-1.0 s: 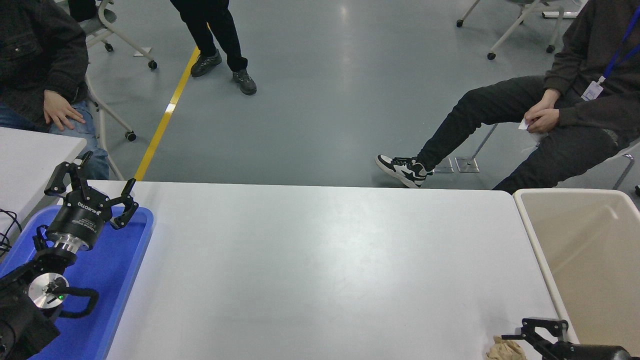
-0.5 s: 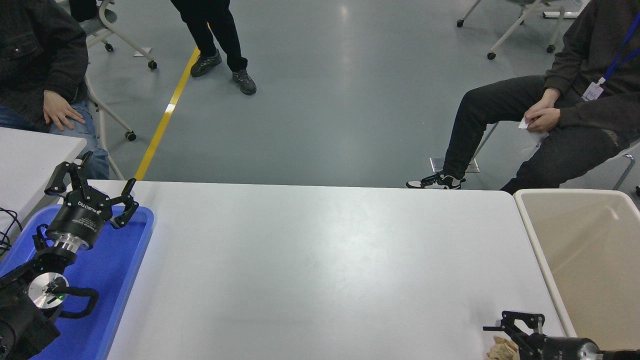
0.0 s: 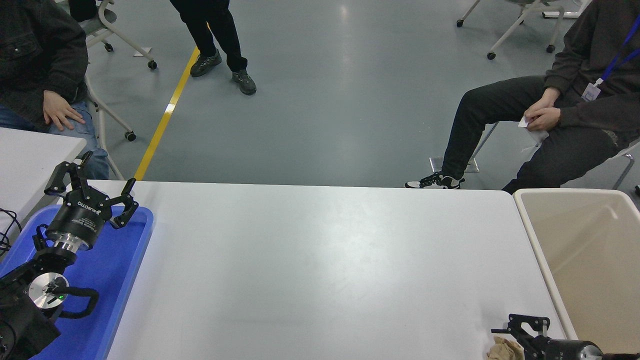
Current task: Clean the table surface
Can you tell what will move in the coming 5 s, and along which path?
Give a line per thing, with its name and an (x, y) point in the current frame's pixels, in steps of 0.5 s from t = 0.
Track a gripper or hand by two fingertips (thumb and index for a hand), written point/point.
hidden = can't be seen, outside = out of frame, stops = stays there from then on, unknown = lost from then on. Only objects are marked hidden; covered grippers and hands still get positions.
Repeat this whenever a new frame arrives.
crumpled brown paper: (505, 352) (505, 352) (504, 352) (504, 352) (515, 348) (541, 329) (572, 285) (588, 210) (602, 155) (614, 157) (618, 195)
right person's right-side hand: (528, 117)/(526, 127) (528, 117)/(526, 127) (528, 117)/(526, 127) (528, 117)/(526, 127) (528, 117)/(526, 127) (529, 117)/(527, 127) (528, 117)/(526, 127) (531, 119)/(528, 129) (532, 120)/(529, 129) (532, 122)/(529, 131) (527, 133)/(527, 139)
robot's right gripper: (493, 330)/outside (490, 331)/outside (494, 333)/outside (488, 347)/(490, 357) (500, 344)/(500, 344) (522, 337)/(522, 337) (558, 288)/(558, 288) (574, 205)/(574, 205) (589, 154)/(589, 154) (606, 153)/(606, 153) (615, 185)/(615, 185)

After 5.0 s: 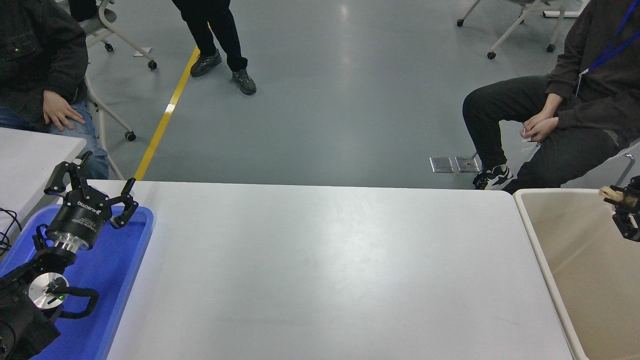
crumpled brown paper: (618, 196) (618, 228) (618, 251) (618, 259) hidden hidden hidden hidden hidden hidden hidden
robot's right gripper: (615, 186)/(615, 186) (617, 223)/(617, 223) (615, 248)/(615, 248) (626, 238)/(612, 276) (630, 237)/(616, 275) (627, 233)/(613, 270) (624, 210)/(605, 247) (568, 159)/(539, 192) (505, 114)/(473, 148) (489, 126)/(450, 150) (491, 148)/(451, 167)

